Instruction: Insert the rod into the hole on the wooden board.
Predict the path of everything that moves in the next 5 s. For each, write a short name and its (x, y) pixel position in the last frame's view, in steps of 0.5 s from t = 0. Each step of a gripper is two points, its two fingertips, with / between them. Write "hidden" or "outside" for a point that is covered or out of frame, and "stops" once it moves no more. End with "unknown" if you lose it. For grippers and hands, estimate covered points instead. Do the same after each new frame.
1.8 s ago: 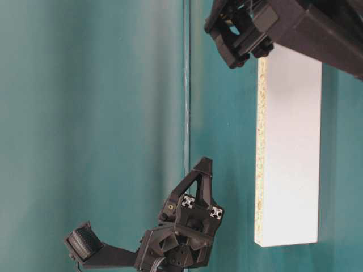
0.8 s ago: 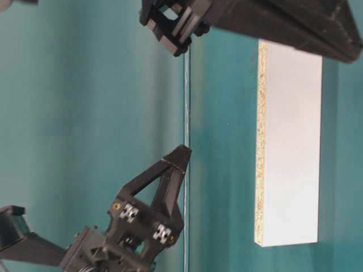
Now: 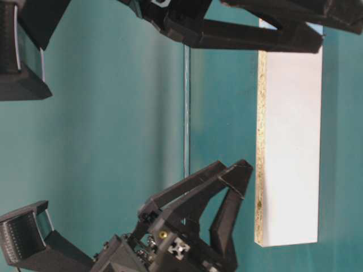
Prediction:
left gripper: (221, 163)/(248, 164) (238, 179)/(268, 182) (256, 183)/(290, 186) (265, 175)/(300, 175) (266, 175)/(301, 173) (267, 180)/(304, 180) (268, 183)/(306, 184) stops
right gripper: (320, 44)/(362, 25) (326, 60)/(362, 45) (336, 78)/(362, 66) (351, 106)/(362, 108) (362, 139)/(362, 166) (362, 160)/(362, 196) (362, 174)/(362, 214) (362, 181)/(362, 218) (362, 189)/(362, 213) (362, 195)/(362, 206) (362, 196)/(362, 203)

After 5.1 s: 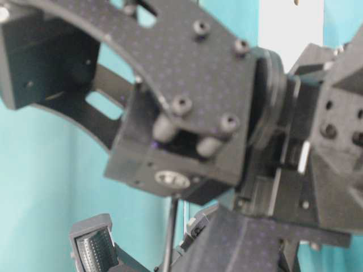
small wooden dowel rod: hidden hidden hidden (240, 157) (175, 98) (175, 83) (190, 70) (194, 46) (195, 26) (187, 22) (212, 28)
left gripper: (268, 184)/(307, 185) (268, 184)/(308, 185) (268, 184)/(308, 186) (268, 183)/(308, 186) (265, 172)/(300, 175) (276, 170)/(316, 172) (278, 157)/(315, 155) (287, 160)/(312, 157) (295, 163)/(311, 160) stops
right gripper: (362, 196)/(362, 203) (319, 188)/(320, 196) (275, 180)/(277, 190) (230, 171)/(233, 182) (164, 108)/(160, 117) (167, 94)/(161, 101) (181, 80)/(175, 88) (186, 56)/(180, 63) (187, 37)/(180, 43) (179, 30)/(172, 36) (203, 34)/(196, 40)

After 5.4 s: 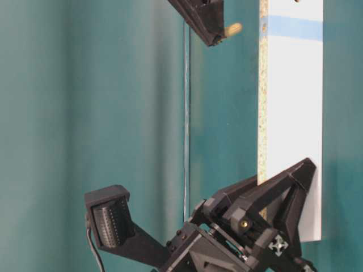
small wooden dowel rod: (230, 32) (242, 33) (251, 35) (253, 35) (253, 33) (253, 31) (254, 29) (255, 29) (259, 30) stops
right gripper: (221, 37)/(214, 43) (234, 39)/(226, 44) (243, 40)/(235, 46) (244, 39)/(236, 45) (243, 34)/(235, 40) (245, 31)/(237, 37) (247, 27)/(239, 33) (250, 26)/(242, 32) (255, 29)/(247, 35) (261, 30)/(253, 36) (260, 27)/(250, 35)

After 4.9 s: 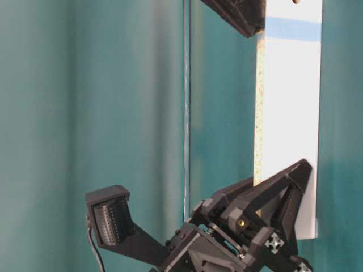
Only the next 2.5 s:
left gripper: (292, 164)/(309, 162) (290, 168)/(312, 166) (288, 172)/(315, 170) (281, 178)/(312, 177) (257, 192)/(287, 197) (232, 207)/(262, 217)
right gripper: (260, 28)/(252, 35) (260, 22)/(245, 34) (259, 15)/(237, 32) (256, 9)/(229, 30) (243, 6)/(214, 21) (230, 2)/(200, 13)

